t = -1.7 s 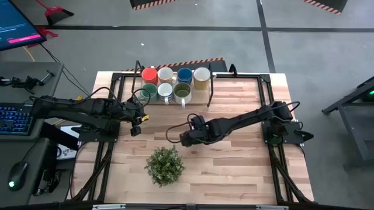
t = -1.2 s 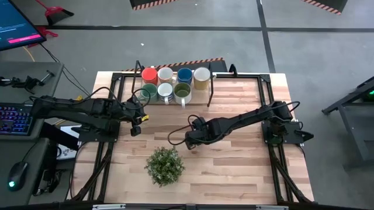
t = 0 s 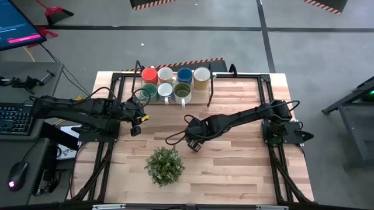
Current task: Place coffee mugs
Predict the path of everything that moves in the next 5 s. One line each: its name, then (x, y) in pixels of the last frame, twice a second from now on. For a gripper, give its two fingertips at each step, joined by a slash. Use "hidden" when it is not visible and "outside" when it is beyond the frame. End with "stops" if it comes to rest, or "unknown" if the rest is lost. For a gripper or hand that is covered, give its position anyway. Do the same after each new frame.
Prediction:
robot's right gripper: (198, 136)/(200, 134) (198, 136)/(199, 134) (197, 137)/(199, 135) (198, 140)/(199, 137) (199, 136)/(199, 135) (200, 129)/(200, 129) (198, 108)/(198, 107) (199, 103)/(199, 103) stops

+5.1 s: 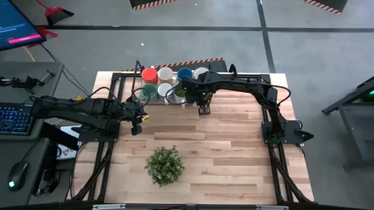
robot's right gripper: (200, 103)/(200, 103) (200, 102)/(200, 102) (200, 101)/(200, 101) (200, 102)/(200, 101) (200, 101)/(200, 100) (200, 101)/(200, 100) (200, 101)/(200, 100) (200, 101)/(200, 97) (201, 98)/(201, 94) (200, 93)/(201, 89) (206, 103)/(207, 99)

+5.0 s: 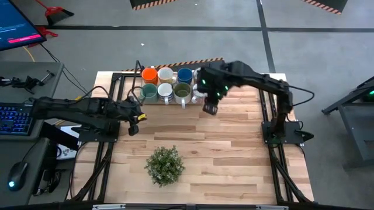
robot's left gripper: (146, 116)/(147, 118) (134, 111)/(134, 113) (133, 109)/(133, 111) (133, 109)/(133, 111) (133, 109)/(133, 111) (133, 109)/(133, 111) (133, 109)/(133, 111) (133, 109)/(133, 111) (133, 109)/(133, 111) (134, 99)/(135, 101) (145, 115)/(144, 117)
robot's right gripper: (206, 103)/(207, 99) (219, 114)/(222, 110) (204, 140)/(204, 136) (218, 133)/(218, 128) (227, 132)/(227, 128) (230, 128)/(230, 123) (235, 132)/(234, 127) stops

